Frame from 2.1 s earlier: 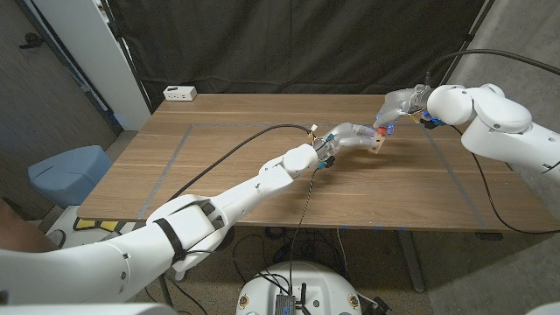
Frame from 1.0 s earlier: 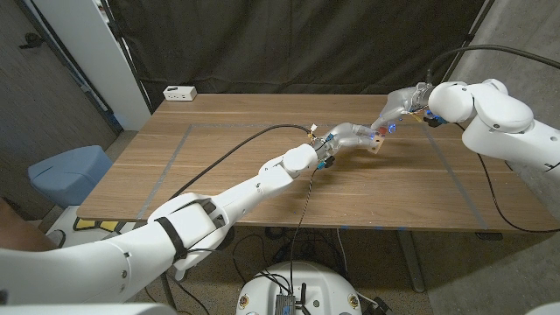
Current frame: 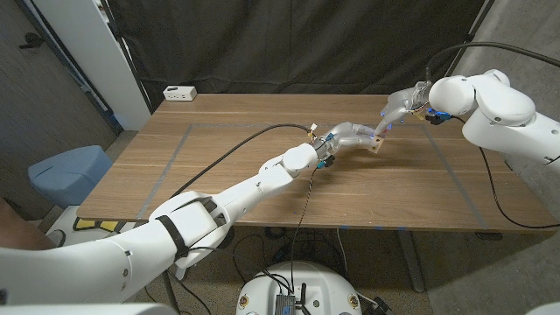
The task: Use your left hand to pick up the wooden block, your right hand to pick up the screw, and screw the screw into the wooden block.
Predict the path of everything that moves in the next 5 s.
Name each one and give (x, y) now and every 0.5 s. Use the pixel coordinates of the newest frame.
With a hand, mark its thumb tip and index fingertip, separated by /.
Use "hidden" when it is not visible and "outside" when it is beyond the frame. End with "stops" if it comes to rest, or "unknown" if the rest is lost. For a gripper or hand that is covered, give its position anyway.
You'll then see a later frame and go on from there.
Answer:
right hand: (388, 128)/(375, 134) (386, 128)/(379, 134) (384, 128)/(382, 135) stops

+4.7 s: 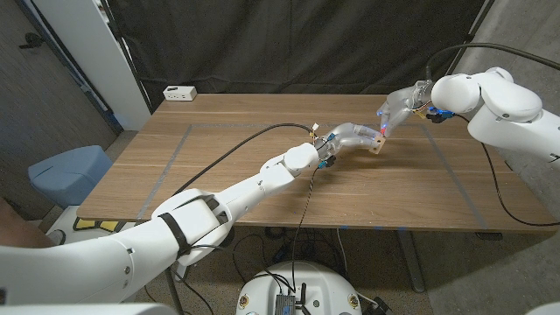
wooden block with holes: (377, 144) (376, 144) (376, 144) (376, 144) (376, 144) (377, 144) (377, 144) (376, 144) (375, 142) (373, 139) (371, 134)
right hand: (382, 129)/(386, 136) (382, 129)/(385, 137) (385, 130)/(382, 136) (388, 131)/(380, 135) (390, 131)/(377, 133) (391, 131)/(376, 131) (391, 131)/(374, 129) (392, 129)/(373, 126) (392, 125)/(374, 121) (393, 119)/(376, 117) (391, 114)/(377, 110)

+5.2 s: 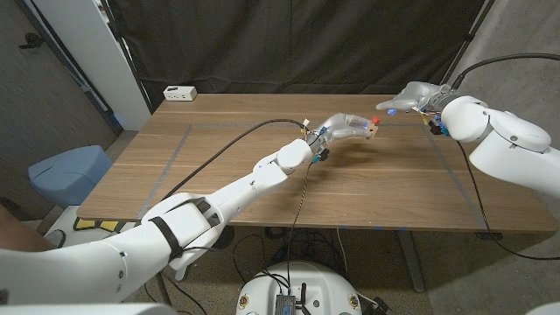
wooden block with holes: (370, 130) (369, 126) (368, 123) (367, 120) (366, 120) (368, 120) (370, 121) (370, 123) (372, 124) stops
red screw: (375, 121) (373, 116) (372, 112) (370, 110) (370, 109) (371, 109) (372, 110) (373, 112) (374, 114) stops
left hand: (367, 133)/(370, 123) (366, 128)/(369, 118) (365, 125)/(367, 115) (364, 123)/(366, 112) (363, 122)/(366, 111) (365, 122)/(368, 112) (366, 122)/(369, 113) (367, 124)/(370, 115) (368, 126)/(371, 116) stops
right hand: (390, 112)/(377, 108) (388, 109)/(377, 102) (390, 105)/(382, 97) (391, 102)/(388, 93) (390, 101)/(392, 91) (390, 101)/(394, 93) (390, 103)/(395, 95) (390, 105)/(396, 98) (390, 108)/(398, 101) (391, 111)/(399, 104) (389, 113)/(397, 108)

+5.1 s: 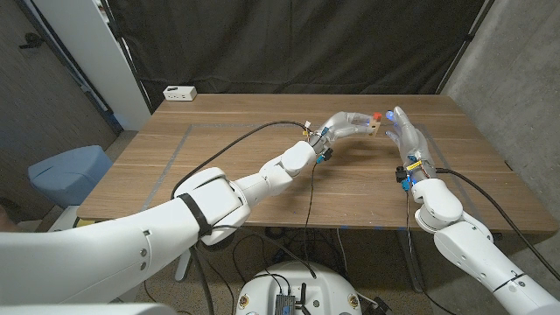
right hand: (388, 114)/(396, 108) (386, 115)/(395, 108) (386, 115)/(395, 109) (385, 116)/(395, 110) (385, 117)/(396, 110) (385, 117)/(398, 110) (384, 118)/(399, 112) (384, 120)/(400, 113) (384, 122)/(401, 115) stops

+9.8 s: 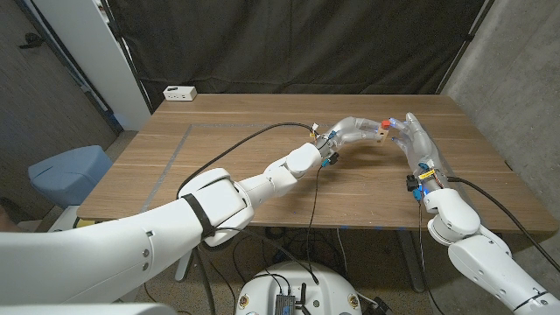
right hand: (391, 121)/(409, 114) (389, 123)/(409, 115) (386, 126)/(408, 117) (382, 129)/(403, 118) (387, 127)/(409, 117) (394, 126)/(416, 116) (396, 124)/(417, 115) (395, 123)/(413, 115) (391, 123)/(409, 114) stops

